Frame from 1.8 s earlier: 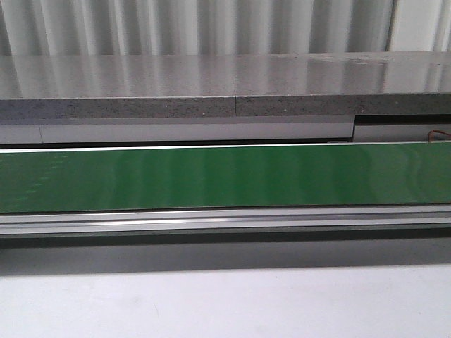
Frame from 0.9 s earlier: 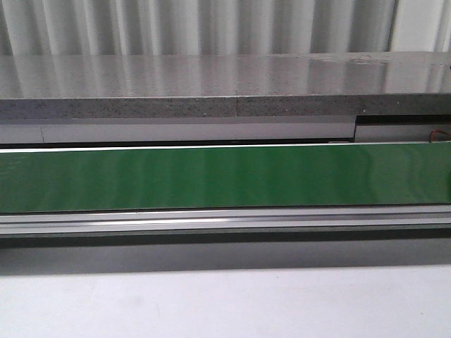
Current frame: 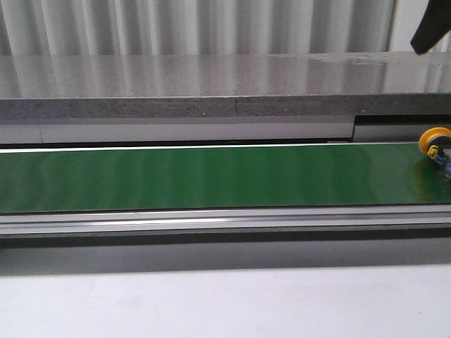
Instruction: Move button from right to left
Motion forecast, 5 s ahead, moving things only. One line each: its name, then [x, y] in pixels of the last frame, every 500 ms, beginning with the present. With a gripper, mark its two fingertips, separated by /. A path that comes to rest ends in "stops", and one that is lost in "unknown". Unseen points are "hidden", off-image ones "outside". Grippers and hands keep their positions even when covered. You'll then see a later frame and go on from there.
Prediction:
yellow push button with blue base: [444, 156] [423, 158] [400, 158] [376, 158] [350, 159] [321, 160] [293, 160] [267, 161] [242, 162] [217, 162] [192, 163]

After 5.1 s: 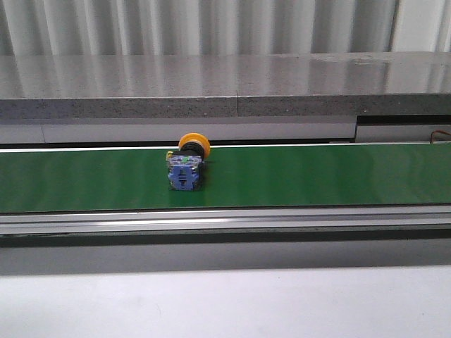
yellow push button with blue base: [187, 163] [162, 163] [137, 164] [125, 166] hidden hidden hidden hidden hidden hidden hidden
robot's left gripper: outside [28, 110]/[95, 102] [110, 146]/[168, 147] [115, 191]/[145, 194] outside/[22, 86] outside outside outside outside outside outside

